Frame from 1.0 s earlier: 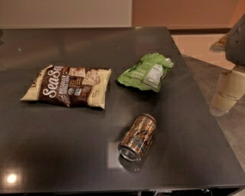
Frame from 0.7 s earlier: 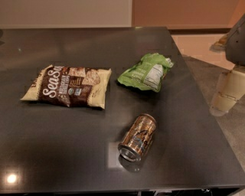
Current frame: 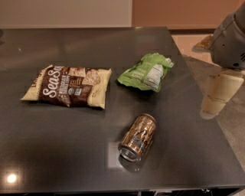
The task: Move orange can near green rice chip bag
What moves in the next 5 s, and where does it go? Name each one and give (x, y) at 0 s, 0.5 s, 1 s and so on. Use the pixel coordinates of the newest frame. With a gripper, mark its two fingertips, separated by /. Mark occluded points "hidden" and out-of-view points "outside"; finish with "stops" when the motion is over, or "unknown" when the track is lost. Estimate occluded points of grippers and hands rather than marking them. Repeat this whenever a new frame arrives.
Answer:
orange can: (137, 137) (137, 137) (137, 137) (137, 137) (137, 137) (137, 137) (137, 137) (138, 133) (144, 121) (154, 109) (163, 102)
robot gripper: (193, 49)/(206, 117) (165, 55)/(189, 122) (144, 67)/(176, 132) (130, 80)/(168, 142) (122, 93)/(167, 149) (121, 101)/(166, 149) (121, 109)/(160, 146) (135, 113)/(155, 134) (145, 103)/(162, 123) (160, 93)/(172, 113) (174, 88)/(180, 110)

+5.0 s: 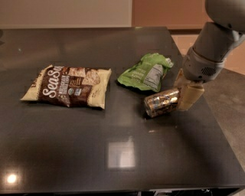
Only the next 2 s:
robot gripper: (174, 88)/(180, 110) (176, 90)/(179, 110) (175, 88)/(179, 114) (174, 84)/(179, 118) (172, 80)/(179, 123)

